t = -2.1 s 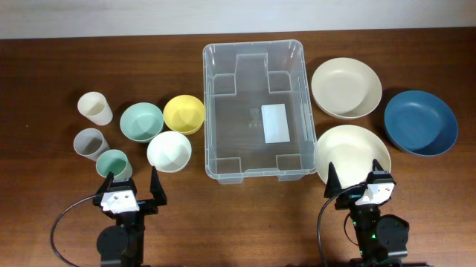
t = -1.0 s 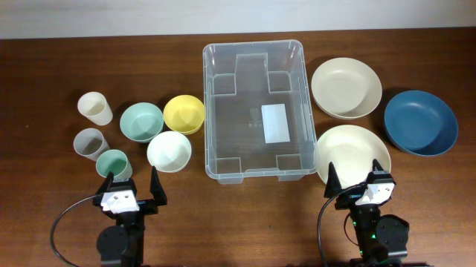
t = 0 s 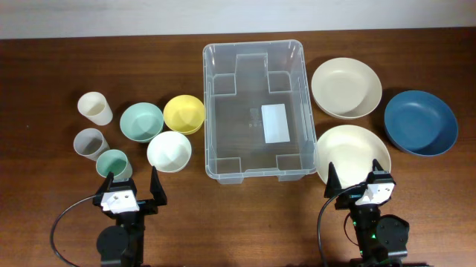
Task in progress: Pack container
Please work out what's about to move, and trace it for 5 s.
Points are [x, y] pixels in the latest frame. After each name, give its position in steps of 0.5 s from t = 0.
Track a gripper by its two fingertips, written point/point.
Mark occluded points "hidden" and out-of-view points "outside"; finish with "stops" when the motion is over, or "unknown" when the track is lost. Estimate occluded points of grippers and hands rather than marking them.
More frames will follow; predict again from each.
robot's right gripper: [332, 163]/[371, 161] [332, 163]/[371, 161] [332, 163]/[371, 161] [332, 163]/[371, 161] [332, 163]/[371, 161] [340, 162]/[381, 162] [362, 166]/[406, 173] [371, 144]/[418, 154] [373, 127]/[412, 140] [389, 147]/[422, 168] [372, 160]/[398, 176]

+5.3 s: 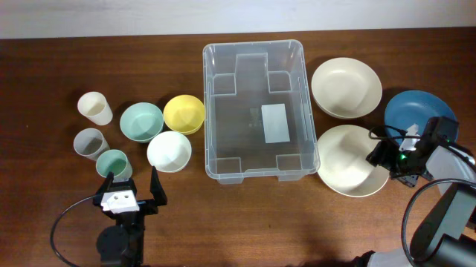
large cream bowl: [353, 160] [340, 151] [354, 148] [360, 126] [339, 123] [290, 112] [252, 85] [247, 83] [250, 98] stops
robot's right gripper: [368, 158]/[393, 173] [366, 165]/[366, 165] [390, 159]/[390, 159] [412, 134]/[412, 134] [379, 126]/[379, 126] [317, 116]/[317, 116] [283, 72]/[283, 72] [276, 75]/[276, 75] [268, 80]/[284, 77] [276, 69]/[298, 65] [417, 78]/[446, 92]

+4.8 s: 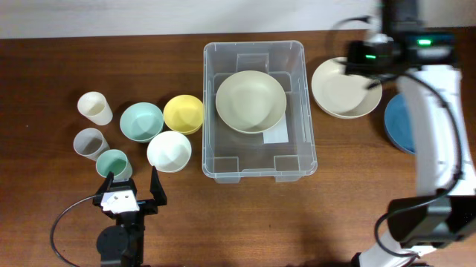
large blue bowl: [421, 123] [421, 123] [421, 123] [421, 123] [421, 123] [421, 123] [425, 120] [432, 113] [363, 105] [275, 96] [255, 98]
robot's right gripper: [356, 65]/[384, 70] [461, 109]/outside [428, 142]/[447, 166] [430, 145]/[446, 165] [432, 145]/[445, 162] [430, 147]/[442, 163] [432, 156]/[432, 156] [442, 151]/[442, 151] [429, 86]/[429, 86] [296, 81]/[296, 81] [276, 83]/[300, 80]

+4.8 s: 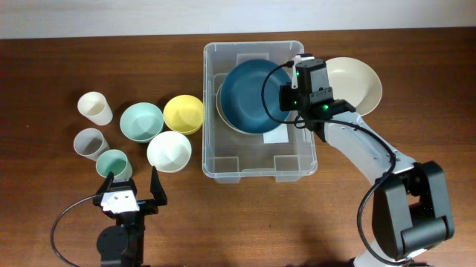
large beige bowl: [347, 88] [347, 88] [347, 88] [347, 88] [347, 88] [347, 88] [347, 88] [345, 88] [342, 90] [342, 92] [354, 96]
robot's right gripper: [285, 86]/[293, 86] [293, 67]/[321, 64] [397, 78]/[429, 88] [396, 81]/[429, 92] [392, 81]/[424, 92] [377, 69]/[409, 79] [361, 79]/[390, 90] [361, 91]/[384, 106] [361, 97]/[374, 106] [367, 105]/[367, 105] [436, 94]/[436, 94]

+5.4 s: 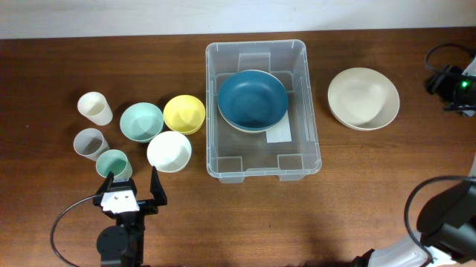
large beige bowl: [364, 99] [364, 99] [364, 99] [362, 99] [362, 97] [376, 62] [297, 76] [250, 87] [253, 97] stops
robot's right gripper: [425, 82]/[445, 96] [388, 105]/[413, 122] [377, 103]/[394, 112] [385, 110]/[386, 110] [389, 107]/[389, 107] [405, 71]/[406, 71] [321, 66]/[322, 66] [280, 75]/[280, 75] [266, 80]/[291, 75] [279, 81]/[306, 77] [395, 78]/[430, 92]

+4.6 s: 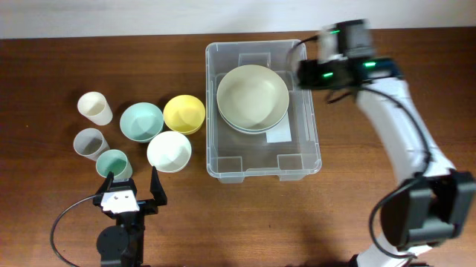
green cup: [115, 165] [115, 165] [115, 165] [115, 165] [115, 165] [115, 165] [115, 165] [115, 165] [114, 166] [112, 168] [104, 165]
robot's left gripper: [112, 173]/[153, 167] [112, 173]/[153, 167] [112, 173]/[153, 167] [109, 171]/[151, 165] [85, 170]/[130, 156] [79, 133]/[128, 122] [66, 189]/[85, 153] [90, 194]/[103, 163] [100, 182]/[108, 166] [108, 180]/[109, 180] [91, 153]/[92, 153]
robot's right gripper: [299, 74]/[328, 73] [408, 81]/[442, 97] [430, 87]/[462, 107] stops

